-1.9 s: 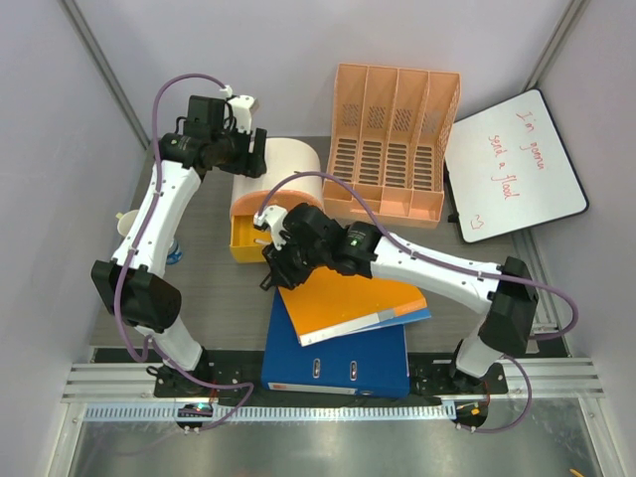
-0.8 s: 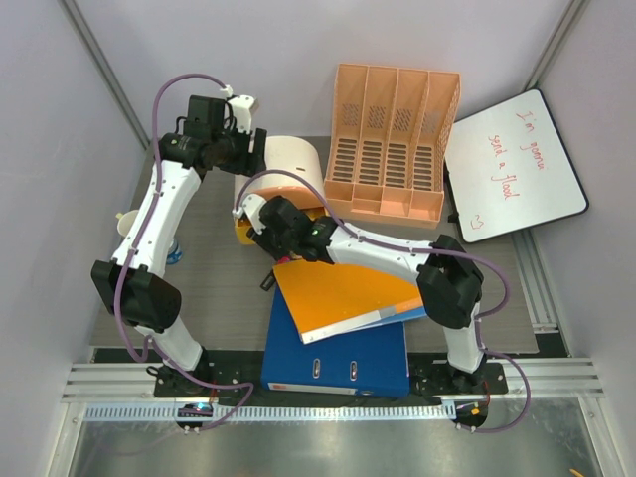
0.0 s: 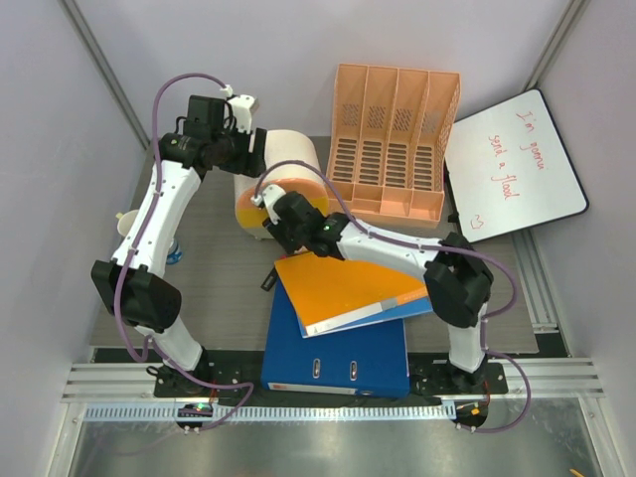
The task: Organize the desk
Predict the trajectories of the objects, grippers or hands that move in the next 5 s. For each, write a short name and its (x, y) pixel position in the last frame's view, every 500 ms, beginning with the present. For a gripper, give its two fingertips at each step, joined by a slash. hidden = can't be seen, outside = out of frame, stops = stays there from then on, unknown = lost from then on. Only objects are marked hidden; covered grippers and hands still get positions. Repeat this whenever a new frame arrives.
robot's right gripper: (282, 240)/(290, 232) (289, 243)/(299, 237) (282, 233)/(289, 230) (280, 234)/(285, 232) (284, 237)/(288, 236) (283, 235)/(288, 234) (283, 234)/(284, 234) (280, 249)/(284, 246) (269, 225)/(277, 222) (274, 225)/(281, 222) (276, 225)/(282, 223)

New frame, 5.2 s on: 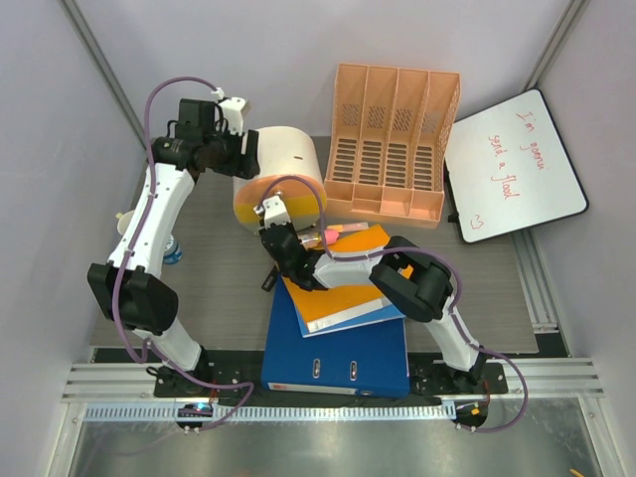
clear tube with pink cap: (317, 240) (317, 240) (324, 236) (328, 234) stops
robot's right gripper: (276, 225)/(283, 222) (277, 224)/(283, 222) (294, 242)/(294, 242) (286, 234)/(294, 231) (281, 223)/(288, 220) (281, 225)/(289, 222) (281, 227)/(291, 223) (284, 231)/(294, 227) (283, 229)/(293, 225) (284, 227)/(291, 224) (287, 236)/(293, 233)

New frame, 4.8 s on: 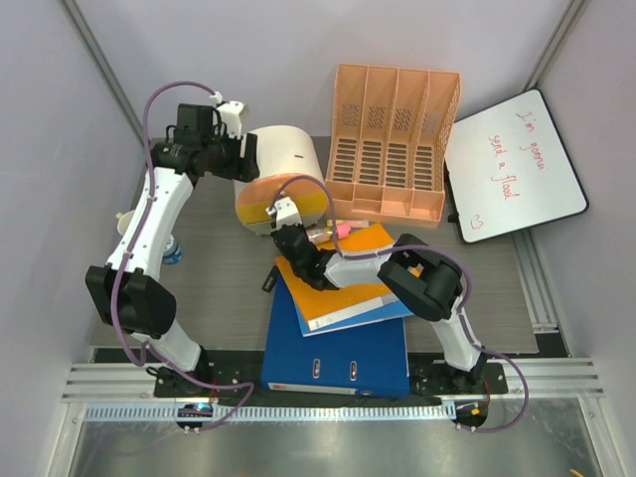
grey-green drawer: (284, 225) (282, 235) (282, 238) (282, 238) (282, 237) (282, 229) (281, 224) stops
robot's left gripper: (234, 166)/(258, 172) (235, 167)/(259, 172) (234, 164)/(258, 170) (225, 159)/(251, 167) (249, 208)/(268, 213) (252, 208)/(270, 212) (250, 199)/(269, 203) (249, 199)/(268, 202) (248, 198)/(267, 202) (245, 190)/(265, 193) (246, 189)/(265, 193)
robot's right gripper: (285, 230)/(292, 227) (282, 249)/(288, 246) (283, 268)/(293, 261) (293, 204)/(308, 200) (307, 205)/(320, 200) (302, 197)/(315, 193) (298, 209)/(311, 205) (290, 221)/(302, 217) (285, 220)/(296, 216) (283, 227)/(293, 222) (284, 239)/(294, 233)

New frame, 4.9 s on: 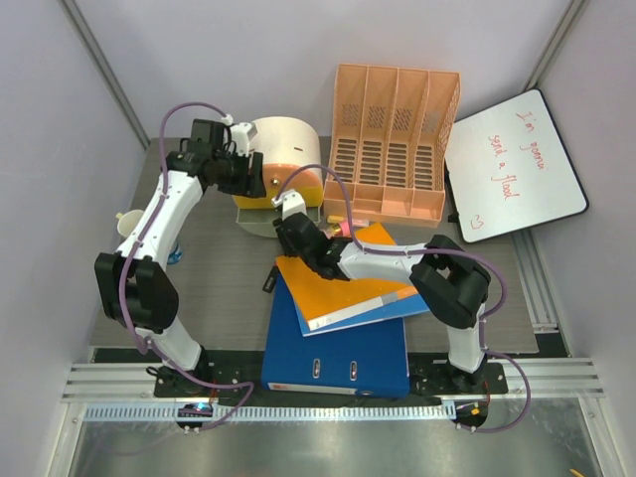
black highlighter with pink cap: (274, 273) (274, 273) hidden (274, 273) (275, 274) hidden hidden hidden (268, 223) hidden (280, 215)
robot's left gripper: (246, 189)/(265, 193) (241, 189)/(261, 191) (224, 178)/(244, 180) (217, 177)/(238, 179) (217, 182)/(237, 183) stops
robot's right gripper: (284, 237)/(295, 232) (259, 252)/(270, 245) (255, 287)/(267, 282) (265, 284)/(279, 281) (267, 279)/(285, 275) (272, 278)/(281, 276) (266, 278)/(270, 275) (282, 216)/(285, 212) (287, 217)/(287, 213) (282, 219)/(284, 206) (313, 198)/(323, 188)

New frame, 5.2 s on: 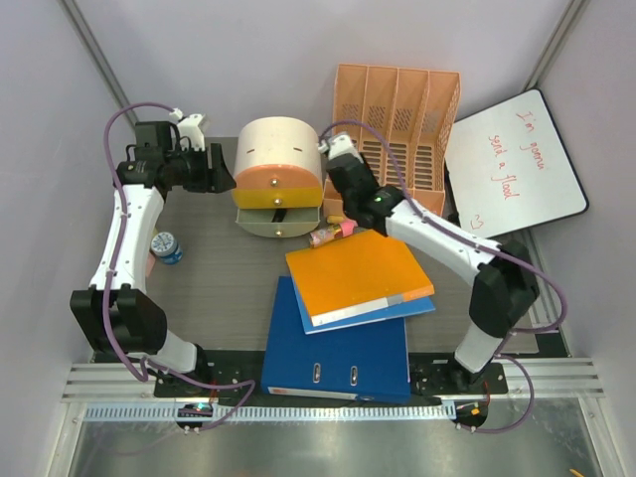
robot's right gripper: (354, 186)/(366, 180) (364, 224)/(373, 220) (360, 229)/(372, 223) (349, 222)/(362, 214) (351, 225)/(362, 217) (357, 220)/(357, 220) (354, 221)/(360, 217) (350, 227)/(357, 222) (347, 226)/(353, 221) (346, 227)/(353, 222) (353, 231)/(358, 227)

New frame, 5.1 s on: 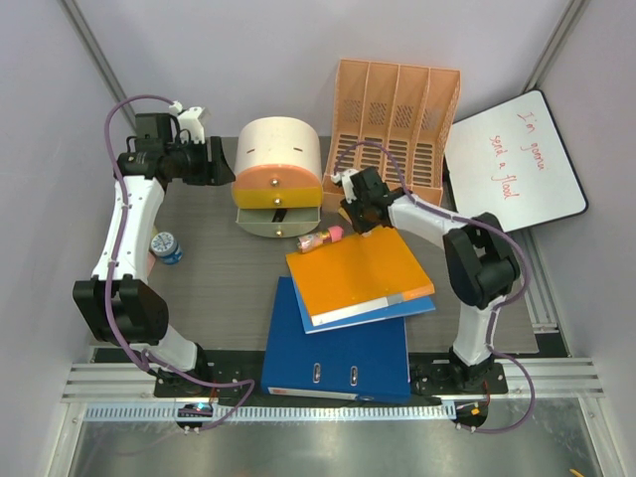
pale orange highlighter: (354, 223) hidden hidden hidden hidden hidden hidden (271, 213) (271, 213) hidden hidden
robot's left gripper: (215, 176)/(234, 177) (215, 176)/(235, 176) (215, 176)/(235, 176) (214, 176)/(233, 176) (213, 175)/(233, 176) (213, 175)/(233, 175) (214, 120)/(232, 118) (252, 130)/(269, 129) (249, 139)/(266, 138) stops
robot's right gripper: (358, 227)/(363, 224) (317, 215)/(321, 208) (295, 233)/(296, 226) (287, 220)/(288, 213) (289, 220)/(292, 205) (288, 222)/(294, 208) (283, 250)/(296, 244) (271, 241)/(285, 237) (276, 237)/(290, 233) (276, 224)/(290, 219) (274, 217)/(289, 211)

